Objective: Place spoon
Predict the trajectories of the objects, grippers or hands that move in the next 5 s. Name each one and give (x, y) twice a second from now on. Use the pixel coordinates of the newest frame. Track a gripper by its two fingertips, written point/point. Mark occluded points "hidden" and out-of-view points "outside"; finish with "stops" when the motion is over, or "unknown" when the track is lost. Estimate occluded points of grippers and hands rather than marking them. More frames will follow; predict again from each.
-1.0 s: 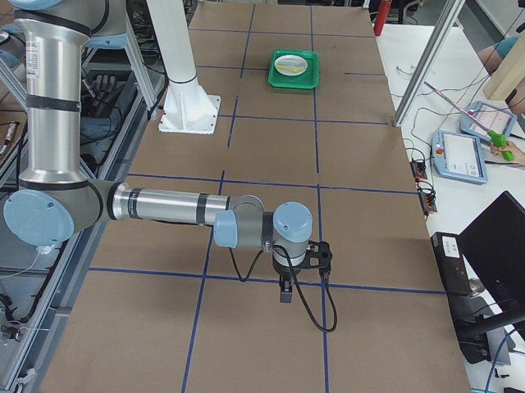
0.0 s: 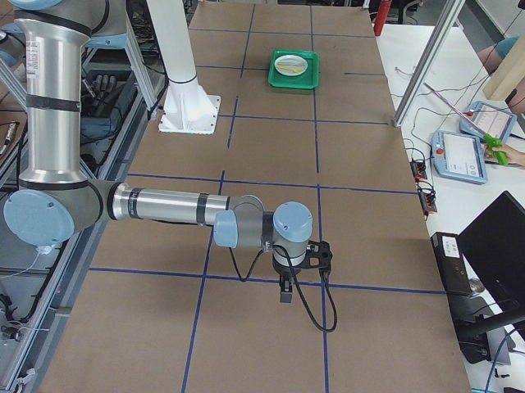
yellow plastic spoon: (290, 67) (290, 67) (290, 67) (290, 67) (290, 67) (291, 67) (292, 67) (293, 67) (294, 69) (294, 79) (294, 81)
right gripper: outside outside (296, 55)/(296, 52) (293, 61)/(293, 57) (290, 66)/(290, 62) (288, 70)/(288, 66) (290, 69)/(290, 66) (292, 69)/(292, 66) (294, 71)/(294, 68) (294, 81)/(294, 78) (302, 65)/(302, 63)

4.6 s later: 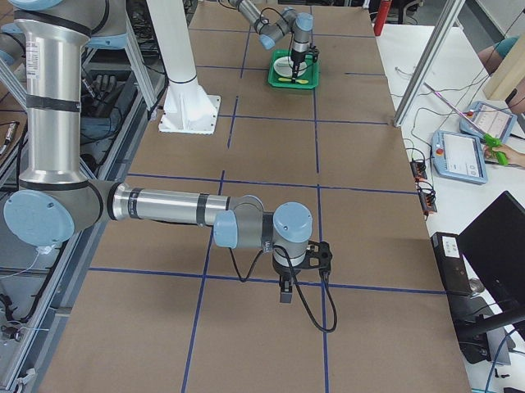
right gripper: (294, 83)/(294, 80) (304, 60)/(304, 58) (314, 38)/(314, 36) (321, 23)/(321, 20) outside outside outside outside outside outside outside

